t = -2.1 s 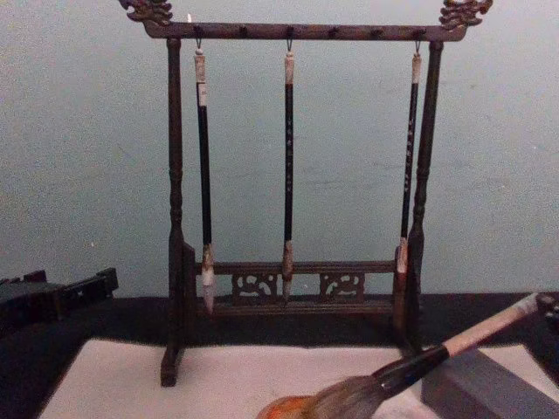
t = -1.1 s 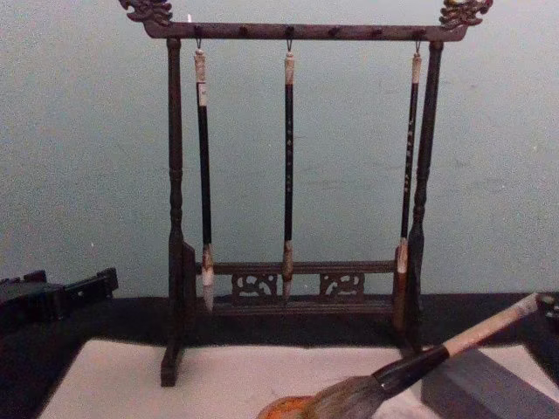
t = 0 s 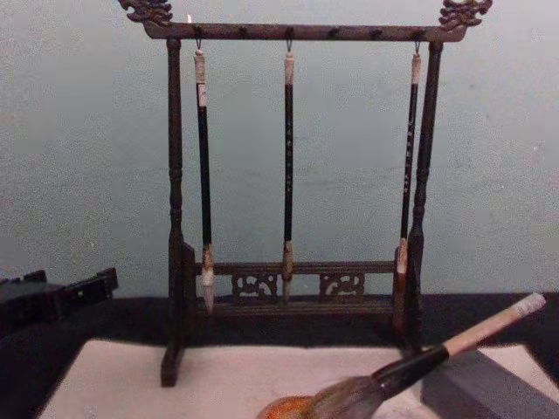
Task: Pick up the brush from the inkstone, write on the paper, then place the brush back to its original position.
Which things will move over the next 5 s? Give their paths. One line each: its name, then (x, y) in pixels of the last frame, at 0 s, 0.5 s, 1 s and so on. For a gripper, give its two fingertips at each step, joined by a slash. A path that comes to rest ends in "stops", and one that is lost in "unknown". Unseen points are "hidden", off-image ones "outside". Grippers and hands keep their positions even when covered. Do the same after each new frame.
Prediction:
robot's right gripper: outside outside outside (555, 292)/outside (524, 288)/(545, 348) (500, 284)/(520, 342) (491, 278)/(512, 335) (492, 278)/(512, 334) (495, 290)/(507, 323) (502, 303)/(506, 313) (505, 304)/(509, 314)

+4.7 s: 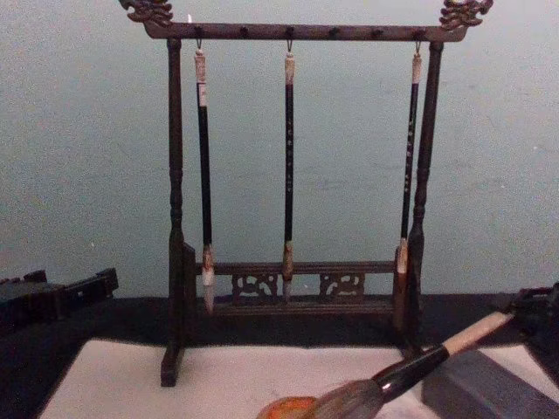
large calligraphy brush: (418, 366) (424, 363) (427, 329) (409, 311) (370, 340) (316, 375) (269, 395) (289, 401) (330, 389) (354, 352) (306, 337)
robot's right gripper: (502, 303)/(506, 314) (509, 298)/(513, 308) (521, 256)/(525, 267) (503, 189)/(506, 201) (418, 215)/(427, 220) (338, 228)/(349, 230) (299, 258)/(310, 260) (332, 272)/(343, 274) (386, 269)/(396, 271) (433, 229)/(442, 232) (371, 188)/(381, 193)

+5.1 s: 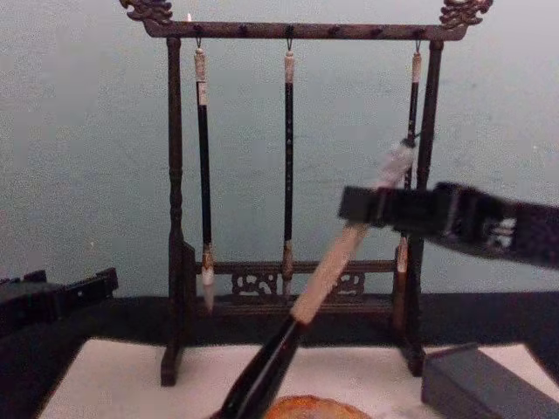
large calligraphy brush: (287, 337) (268, 402) (351, 409) (422, 353) (326, 319) (290, 378) (326, 386) (342, 346) (358, 306) (369, 270) (388, 279)
robot's right gripper: (350, 198)/(360, 202) (323, 267)/(334, 270) (407, 279)/(416, 281) (489, 224)/(497, 228) (380, 181)/(389, 186) (341, 253)/(351, 256) (394, 278)/(403, 281) (482, 256)/(490, 261) (489, 190)/(496, 196) (449, 152)/(457, 159) (460, 180)/(467, 187)

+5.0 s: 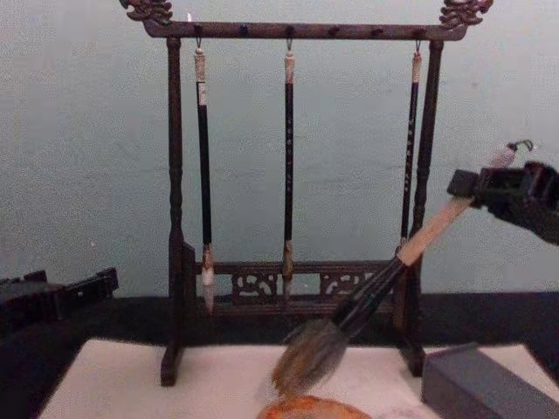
large calligraphy brush: (388, 279) (408, 303) (409, 330) (412, 354) (413, 366) (415, 367) (422, 371) (429, 374) stops
robot's right gripper: (460, 180)/(467, 187) (479, 214)/(486, 222) (485, 249)/(491, 258) (495, 283)/(501, 292) (506, 304)/(512, 313) (505, 304)/(512, 314) (496, 295)/(515, 323) (495, 296)/(537, 339) (511, 310)/outside (509, 329)/outside (519, 335)/outside

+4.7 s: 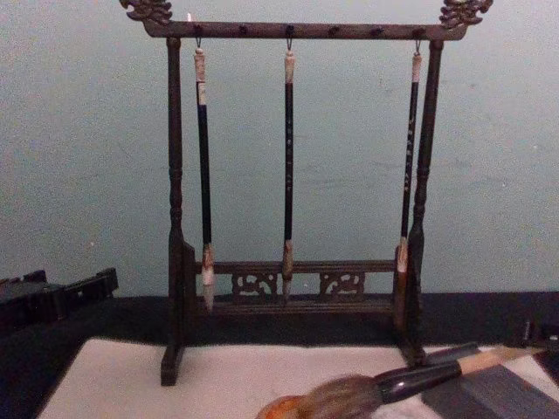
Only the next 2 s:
robot's right gripper: (512, 333)/outside (523, 336)/outside (505, 341)/outside (446, 343)/(505, 321) (430, 350)/(488, 320)

